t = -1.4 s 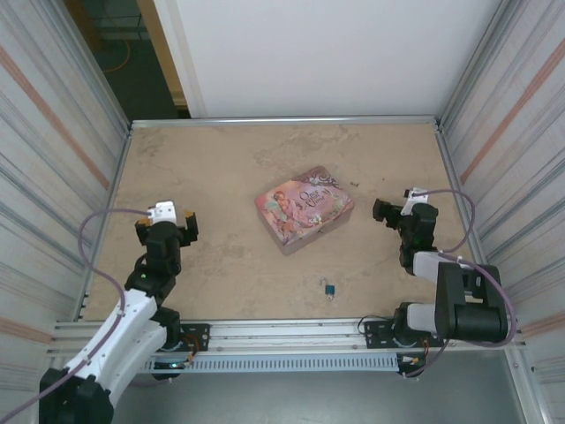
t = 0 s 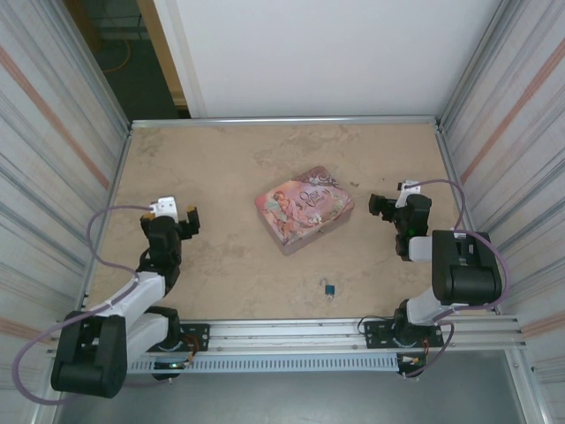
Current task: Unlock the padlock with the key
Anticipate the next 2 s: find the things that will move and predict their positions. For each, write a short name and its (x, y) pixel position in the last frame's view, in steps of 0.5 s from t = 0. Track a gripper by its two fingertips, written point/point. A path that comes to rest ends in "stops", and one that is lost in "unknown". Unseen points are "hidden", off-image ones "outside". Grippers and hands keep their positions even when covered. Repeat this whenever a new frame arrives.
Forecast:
robot's left gripper: (156, 212)/(188, 208) (165, 203)/(197, 203) (171, 194)/(201, 195) stops

